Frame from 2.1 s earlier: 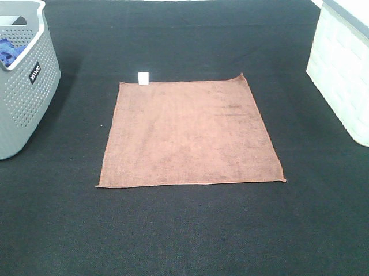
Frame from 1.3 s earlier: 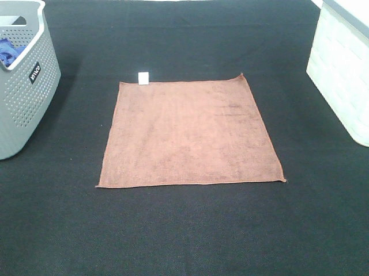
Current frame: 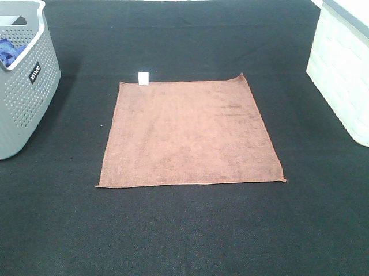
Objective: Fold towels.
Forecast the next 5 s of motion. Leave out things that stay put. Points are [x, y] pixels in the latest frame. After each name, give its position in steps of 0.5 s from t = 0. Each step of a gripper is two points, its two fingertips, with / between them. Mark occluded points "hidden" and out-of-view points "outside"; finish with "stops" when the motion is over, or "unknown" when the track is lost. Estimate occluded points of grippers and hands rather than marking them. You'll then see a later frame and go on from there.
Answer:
left gripper: outside outside outside outside outside outside [16, 139]/[0, 151] [49, 145]/[25, 162] [82, 149]/[56, 169] [101, 153]/[81, 168] [118, 157]/[106, 166]
right gripper: outside outside outside outside outside outside [343, 137]/[368, 147] [319, 130]/[354, 142] [290, 137]/[328, 150] [275, 145]/[304, 157] [266, 149]/[282, 157]

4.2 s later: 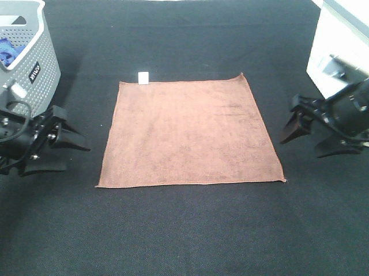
orange-brown towel: [189, 135] [191, 134] [192, 134] [193, 135] [191, 149] [189, 151] [187, 131] [186, 122] stops
left gripper: [91, 150]/[66, 169] [108, 154]/[91, 167] [124, 158]/[117, 165] [135, 164]/[134, 166] [121, 184]/[119, 187] [113, 176]/[111, 180] [115, 133]/[114, 137] [119, 108]/[118, 111] [127, 97]/[111, 103] [130, 101]/[100, 110] [132, 114]/[106, 122]
right gripper: [280, 143]/[317, 157] [271, 147]/[295, 157] [262, 151]/[274, 157] [257, 153]/[258, 156] [266, 163]/[268, 167] [268, 154]/[270, 158] [260, 114]/[262, 118] [251, 98]/[253, 102] [239, 90]/[254, 99] [234, 95]/[264, 110] [236, 101]/[268, 116]

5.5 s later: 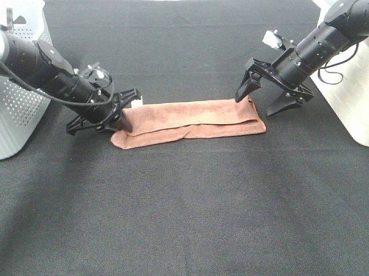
orange-brown towel: [187, 121] [171, 121] [161, 120] [174, 120] [186, 121] stops
left gripper: [132, 129]/[129, 131] [107, 115]/[105, 119] [110, 84]/[107, 87] [165, 90]/[158, 99] [210, 93]/[198, 107] [193, 74]/[177, 88] [176, 55]/[155, 69] [171, 55]/[148, 69] [167, 53]/[144, 65] [163, 48]/[139, 58] outside
right gripper: [236, 101]/[268, 116] [236, 101]/[268, 116] [236, 102]/[268, 116] [235, 101]/[266, 116] [230, 100]/[261, 115] [202, 96]/[230, 114] [174, 92]/[200, 112] [180, 94]/[205, 115] [201, 94]/[228, 112] [216, 91]/[246, 106] outside

